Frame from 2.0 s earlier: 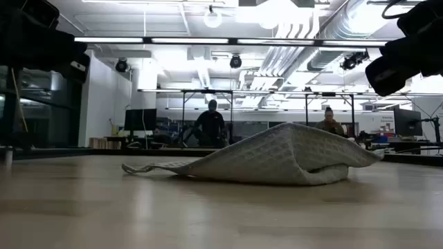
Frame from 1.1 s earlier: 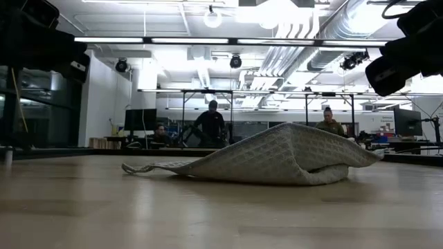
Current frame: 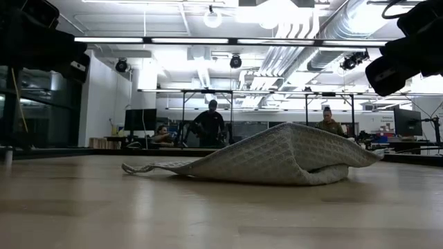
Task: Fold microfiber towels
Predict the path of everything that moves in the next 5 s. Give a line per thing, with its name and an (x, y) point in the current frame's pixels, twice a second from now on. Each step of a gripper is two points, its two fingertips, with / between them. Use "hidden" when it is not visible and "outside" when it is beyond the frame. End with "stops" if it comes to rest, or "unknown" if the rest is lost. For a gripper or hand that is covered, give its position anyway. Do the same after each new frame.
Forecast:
robot's left gripper: (80, 51)/(68, 44) (82, 52)/(70, 44) (92, 38)/(83, 29) (107, 29)/(101, 21) (150, 14)/(147, 9) (167, 45)/(160, 41) (156, 56)/(147, 52) (142, 99)/(139, 99) (143, 104)/(135, 104) (146, 124)/(139, 125) (146, 123)/(139, 123)
robot's right gripper: (386, 50)/(383, 52) (386, 50)/(383, 52) (385, 46)/(383, 49) outside (323, 33)/(322, 34) (306, 64)/(304, 65) (328, 77)/(326, 77) (357, 117)/(354, 116) (378, 123)/(366, 120) (393, 136)/(376, 130) (400, 171)/(382, 159)

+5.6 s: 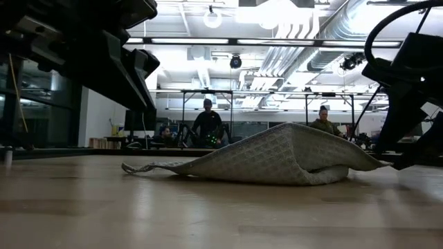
robot's left gripper: (152, 111)/(145, 110) (152, 112)/(145, 111) (150, 113)/(143, 112) (143, 119)/(135, 119) (133, 127)/(124, 127) (150, 156)/(142, 160) (157, 160)/(149, 164) (157, 160)/(148, 165) (156, 160)/(148, 165) (157, 160)/(147, 165) (166, 167)/(154, 177)
robot's right gripper: (392, 163)/(376, 151) (389, 173)/(374, 160) (379, 168)/(366, 155) (377, 167)/(372, 163) (374, 165)/(374, 165) (372, 164)/(372, 164) (372, 164)/(371, 164) (371, 164)/(371, 164) (374, 167)/(374, 167) stops

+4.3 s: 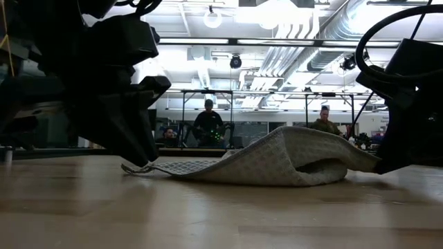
grey waffle-weave microfiber towel: (271, 160) (271, 160) (271, 160) (271, 160) (271, 160) (272, 160) (273, 160) (271, 156) (263, 140) (254, 122) (245, 104)
robot's left gripper: (156, 160)/(147, 165) (164, 160)/(152, 170) (170, 168)/(159, 179) (171, 166)/(161, 178) (171, 164)/(161, 175) (173, 164)/(164, 173) (170, 167)/(169, 168) (181, 151)/(181, 151) (179, 123)/(179, 123) (184, 75)/(184, 75) (184, 68)/(184, 68)
robot's right gripper: (374, 167)/(374, 167) (374, 167)/(374, 167) (374, 167)/(374, 167) (374, 167)/(374, 167) (374, 167)/(374, 167) (374, 167)/(374, 167) (374, 167)/(374, 167) (346, 149)/(346, 148) (327, 98)/(327, 97) (312, 68)/(312, 67) (306, 53)/(307, 53)

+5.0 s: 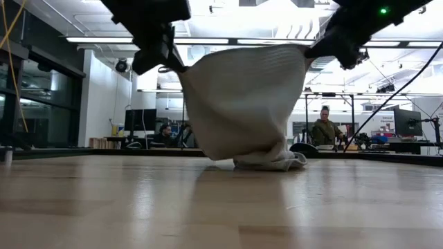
grey waffle-weave microfiber towel: (245, 104) (244, 97) (243, 91) (246, 90) (247, 89) (247, 87) (246, 87) (242, 89) (241, 95) (239, 105) (246, 113)
robot's left gripper: (184, 68)/(184, 68) (184, 44)/(184, 44) (185, 29)/(185, 29) (183, 20)/(183, 20) (181, 23)/(181, 23) (183, 18)/(183, 18) (181, 18)/(181, 18) (178, 25)/(178, 25) (181, 31)/(181, 31) (169, 57)/(169, 57) (155, 75)/(155, 75)
robot's right gripper: (306, 53)/(307, 53) (301, 38)/(301, 37) (297, 22)/(297, 22) (297, 20)/(298, 19) (293, 20)/(293, 20) (296, 12)/(296, 12) (296, 13)/(296, 13) (292, 16)/(292, 16) (284, 24)/(284, 24) (292, 38)/(292, 38) (305, 67)/(305, 67)

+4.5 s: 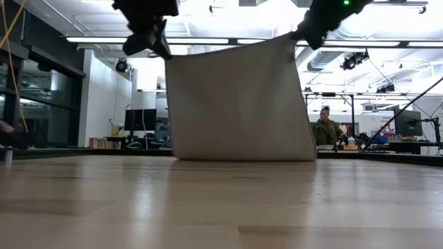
grey waffle-weave microfiber towel: (239, 105) (246, 113) (252, 121) (258, 129) (262, 138) (269, 146) (277, 154) (275, 160) (273, 166) (271, 173) (271, 173)
robot's left gripper: (169, 57)/(169, 57) (155, 75)/(155, 75) (149, 72)/(149, 72) (145, 65)/(145, 65) (138, 87)/(136, 87) (134, 86)/(129, 85) (125, 86)/(120, 85) (121, 86)/(116, 84) (121, 86)/(115, 84) (141, 93)/(137, 94) (155, 139)/(151, 142)
robot's right gripper: (292, 38)/(292, 38) (305, 67)/(305, 67) (332, 66)/(332, 66) (354, 84)/(354, 84) (375, 89)/(375, 89) (388, 89)/(387, 91) (429, 75)/(427, 77) outside outside (414, 121)/(403, 128) (367, 134)/(364, 135)

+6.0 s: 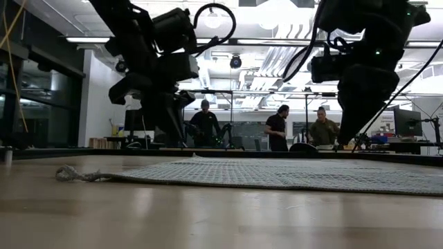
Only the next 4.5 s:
robot's left gripper: (184, 141)/(181, 141) (191, 142)/(189, 142) (175, 155)/(173, 155) (180, 141)/(174, 141) (184, 153)/(178, 154) (180, 154)/(174, 155) (181, 154)/(174, 155) (181, 154)/(174, 155) (177, 170)/(171, 172) (177, 165)/(172, 167)
robot's right gripper: (342, 143)/(342, 143) (361, 150)/(357, 149) (357, 149)/(354, 149) (355, 149)/(352, 149) (357, 149)/(352, 149) (367, 160)/(362, 159) (370, 170)/(365, 169) stops

